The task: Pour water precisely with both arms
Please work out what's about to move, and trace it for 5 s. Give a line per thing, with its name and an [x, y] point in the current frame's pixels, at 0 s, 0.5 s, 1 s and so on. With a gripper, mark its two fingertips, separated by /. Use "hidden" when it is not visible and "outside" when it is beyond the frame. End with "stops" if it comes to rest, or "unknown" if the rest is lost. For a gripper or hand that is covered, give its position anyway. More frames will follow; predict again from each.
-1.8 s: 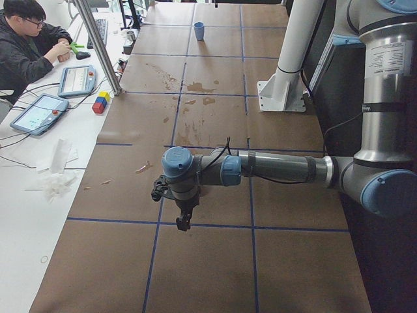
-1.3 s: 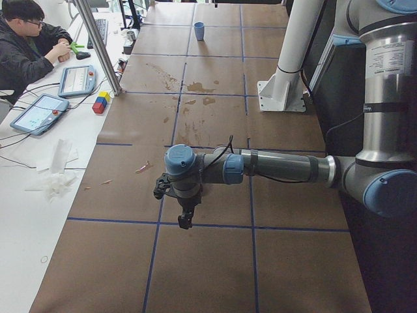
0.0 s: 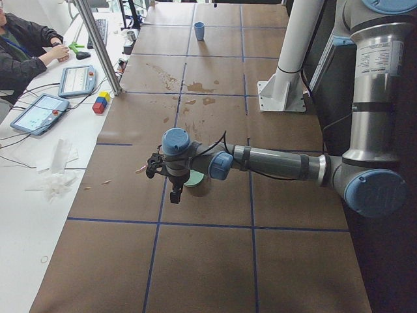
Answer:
light green bowl: [192, 178] [191, 178] [191, 178] [190, 177] [188, 173] [181, 147] [180, 114] [188, 96] [196, 88] [196, 90] [197, 92]
robot's left gripper: [177, 200]/[183, 180] [186, 200]/[188, 181] [191, 194]/[192, 176] [194, 189]/[194, 178] [193, 181]/[193, 181] [185, 157]/[185, 156] [183, 120]/[182, 119] [194, 100]/[193, 100] [200, 96]/[199, 96] [200, 100]/[200, 99] [199, 101]/[197, 94]

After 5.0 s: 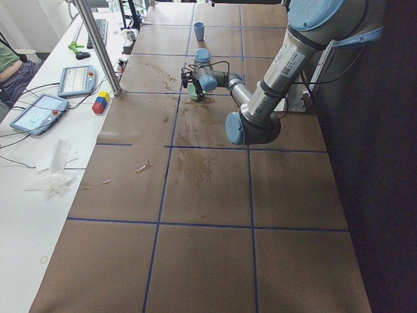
robot's right gripper: [214, 6]/[212, 1] [214, 6]/[211, 0] [210, 6]/[208, 0] [207, 14]/[206, 9] [209, 24]/[209, 18] [211, 32]/[210, 26] [210, 36]/[210, 29] [208, 37]/[207, 30] [206, 37]/[206, 30] [204, 37]/[204, 30] [201, 35]/[201, 28]

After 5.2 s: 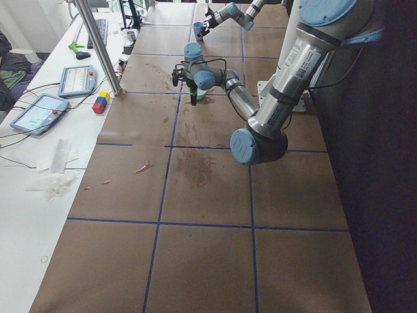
blue cup: [199, 31] [198, 30] [197, 29] [193, 30] [187, 31] [183, 34] [181, 40] hidden hidden hidden hidden
robot's right gripper: [199, 36]/[199, 29] [197, 36]/[197, 29] [195, 35]/[196, 29] [194, 32]/[193, 26] [190, 36]/[187, 28] [183, 41]/[180, 33] [183, 52]/[180, 43] [190, 63]/[186, 52] [192, 66]/[187, 54] stops

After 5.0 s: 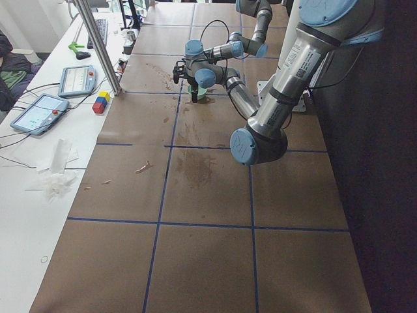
robot's right gripper: [191, 68]/[186, 58] [192, 68]/[187, 59] [192, 68]/[187, 60] [192, 68]/[187, 60] [192, 68]/[187, 60] [192, 68]/[187, 60] [192, 68]/[187, 60] [192, 69]/[188, 58] [193, 68]/[189, 56] [192, 64]/[188, 52] [191, 57]/[188, 46]

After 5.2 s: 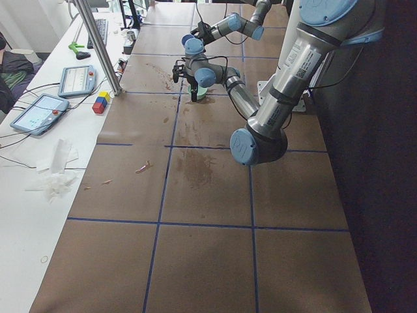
blue cup: [189, 42] [190, 34] [191, 31] [192, 30] [193, 29] [193, 30] [193, 31] stops
robot's right gripper: [190, 54]/[188, 42] [192, 40]/[190, 29] [193, 34]/[191, 24] [193, 36]/[192, 27] [193, 37]/[192, 29] stops

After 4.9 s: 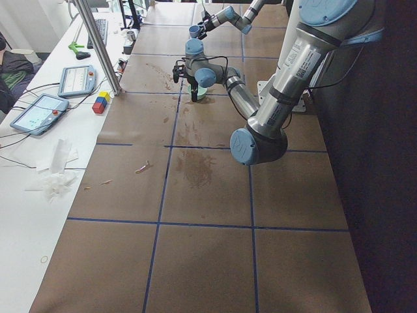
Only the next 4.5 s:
robot's right gripper: [195, 39]/[194, 31] [197, 37]/[196, 29] [198, 36]/[198, 29] [201, 37]/[200, 30] [207, 36]/[206, 30] [215, 32]/[212, 26] [217, 23]/[214, 19] [214, 10]/[211, 6] [210, 6]/[209, 2] [212, 4]/outside

